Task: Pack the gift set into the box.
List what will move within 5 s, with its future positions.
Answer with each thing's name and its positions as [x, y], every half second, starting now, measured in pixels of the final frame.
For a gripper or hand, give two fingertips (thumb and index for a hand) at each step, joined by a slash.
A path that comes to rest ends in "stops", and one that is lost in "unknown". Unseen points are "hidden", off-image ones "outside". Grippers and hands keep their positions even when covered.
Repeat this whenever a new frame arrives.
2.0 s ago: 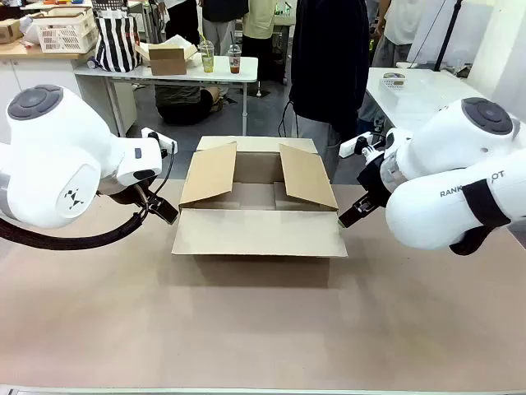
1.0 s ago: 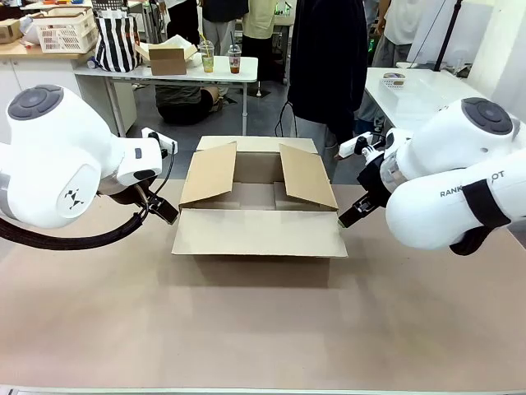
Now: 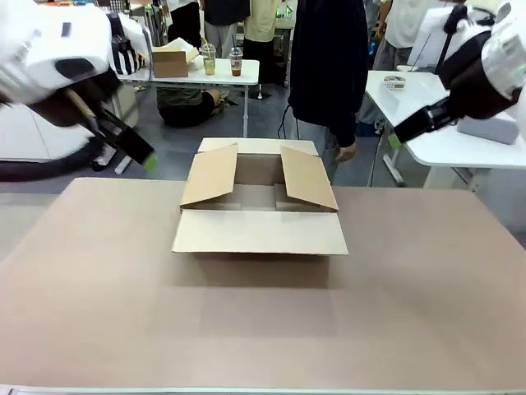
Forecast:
grey pouch with black strap: [488, 127] [488, 127] [488, 127] [488, 127] [488, 127] [488, 127] [488, 127] [488, 127] [487, 127] [480, 128] [473, 130]
yellow highlighter pen: hidden hidden hidden hidden [451, 115] [452, 102] hidden [406, 96] [409, 97] hidden hidden
hand on the left: [336, 159]/[342, 162] [337, 157]/[342, 160] [367, 146]/[373, 148] [418, 128]/[424, 131] [449, 112]/[456, 114] [442, 92]/[450, 91] [413, 85]/[420, 85] [405, 92]/[414, 92] [417, 82]/[425, 77] [425, 99]/[436, 97] [433, 116]/[447, 116]
robot's left gripper: [153, 169]/[118, 143] [160, 164]/[127, 139] [122, 94]/[120, 117] [72, 56]/[87, 100] [78, 60]/[89, 102] [90, 70]/[94, 108] [203, 139]/[166, 144] [216, 159]/[177, 149] [220, 153]/[180, 147] [240, 171]/[202, 170] [245, 160]/[210, 157]
robot's right gripper: [432, 129]/[392, 142] [425, 127]/[386, 137] [451, 123]/[434, 83] [466, 131]/[461, 79] stops

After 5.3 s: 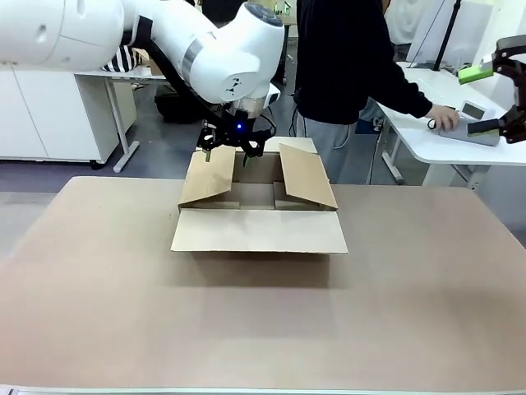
grey pouch with black strap: [468, 131] [439, 76] [405, 33] hidden hidden hidden [394, 88] [394, 88] hidden hidden hidden
hand on the left: [437, 126]/[454, 128] [422, 75]/[437, 79] [406, 35]/[417, 42] [403, 58]/[411, 64] [404, 85]/[413, 88] [404, 96]/[412, 97] [445, 94]/[455, 94] outside [457, 107]/[469, 105] outside outside
robot's left gripper: [245, 166]/[210, 160] [234, 180]/[200, 169] [223, 163]/[189, 147] [199, 143]/[162, 129] [172, 144]/[131, 137] [159, 163]/[119, 164] [156, 178]/[118, 184] [159, 174]/[121, 179] stops
robot's right gripper: [467, 131]/[459, 81] [467, 131]/[459, 81] [467, 131]/[459, 81] [467, 131]/[459, 81] [466, 131]/[459, 81] [466, 131]/[459, 81] [467, 131]/[459, 81] [464, 131]/[454, 83] [363, 131]/[325, 118] [366, 143]/[329, 144] [355, 144]/[315, 151]

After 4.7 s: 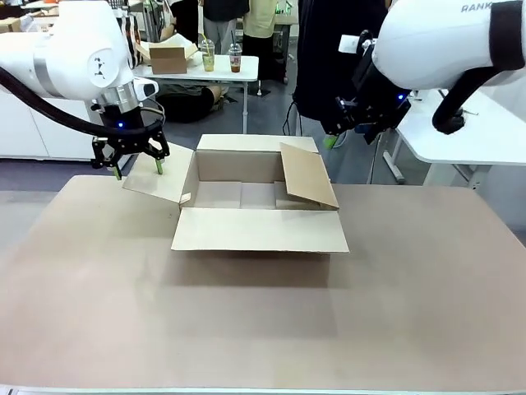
hand on the left: outside outside [452, 110]/[462, 111] outside outside outside outside outside [356, 130]/[353, 139] outside outside
robot's right gripper: [364, 144]/[326, 145] [330, 147]/[291, 157] [308, 166]/[273, 182] [312, 165]/[282, 187] [320, 161]/[292, 184] [347, 133]/[315, 156] [376, 133]/[339, 150] [391, 161]/[352, 168] [400, 185]/[362, 182] stops

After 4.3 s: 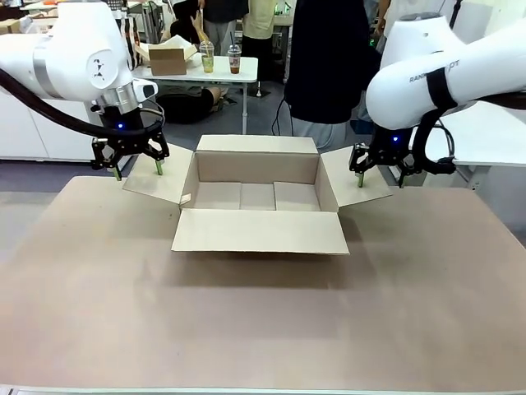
white plastic basket: hidden hidden hidden [334, 103] [292, 102] [275, 130] [264, 164] [258, 189] [259, 194] stops
grey pouch with black strap: hidden hidden hidden [334, 92] [290, 91] [275, 117] [268, 149] [263, 176] [262, 184] stops
white digital clock: hidden hidden hidden [335, 102] [285, 100] [266, 127] [255, 162] [248, 190] [248, 199] stops
yellow highlighter pen: hidden hidden hidden hidden [311, 108] [308, 137] [303, 174] [302, 202] [303, 209] stops
hand on the left: outside outside outside [316, 95]/[311, 104] [255, 91]/[251, 99] [230, 116]/[225, 124] [213, 149]/[207, 156] [205, 175]/[196, 183] [207, 182]/[195, 193] [227, 152]/[215, 160] outside
hand on the right: outside outside outside [357, 83]/[362, 90] [327, 88]/[334, 92] [318, 115]/[326, 120] [316, 148]/[324, 153] [312, 174]/[321, 180] [310, 181]/[319, 190] [323, 162]/[331, 168] [326, 149]/[332, 153]

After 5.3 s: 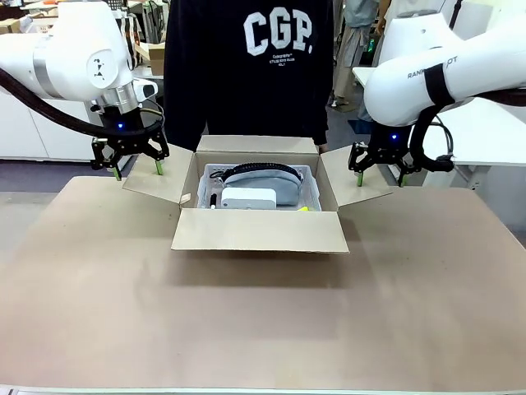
hand on the left: outside outside outside outside outside outside outside outside [190, 146]/[182, 165] [198, 155]/[185, 168] [205, 159]/[188, 170]
hand on the right: [321, 151]/[325, 154] outside outside outside outside outside outside outside [324, 147]/[329, 161] [318, 148]/[316, 163] [299, 155]/[298, 167]
robot's left gripper: [159, 174]/[121, 179] [159, 174]/[121, 179] [159, 174]/[121, 179] [160, 172]/[121, 178] [147, 94]/[115, 119] [54, 73]/[65, 126] [63, 72]/[72, 125] stops
robot's right gripper: [399, 186]/[360, 184] [399, 186]/[360, 184] [399, 186]/[360, 184] [398, 185]/[360, 183] [421, 137]/[388, 112] [506, 157]/[510, 104] stops

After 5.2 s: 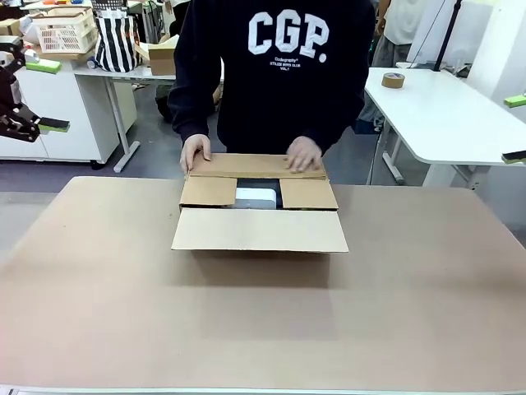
brown cardboard box: [259, 202] [259, 202] [259, 202] [260, 207] [261, 211] [262, 213] [262, 202] [269, 223] [274, 239] stops
hand on the left: [208, 159]/[189, 170] [265, 202]/[255, 225] [267, 209]/[251, 210] [258, 197]/[237, 207] [249, 186]/[224, 205] [243, 173]/[215, 196] [247, 156]/[224, 167] [252, 169]/[231, 175] [254, 182]/[233, 189] stops
hand on the right: [288, 159]/[289, 169] [265, 154]/[270, 170] [265, 154]/[270, 170] [278, 163]/[289, 177] [292, 173]/[307, 183] [300, 177]/[318, 185] [285, 159]/[300, 166] [282, 170]/[298, 179] [283, 181]/[299, 192] stops

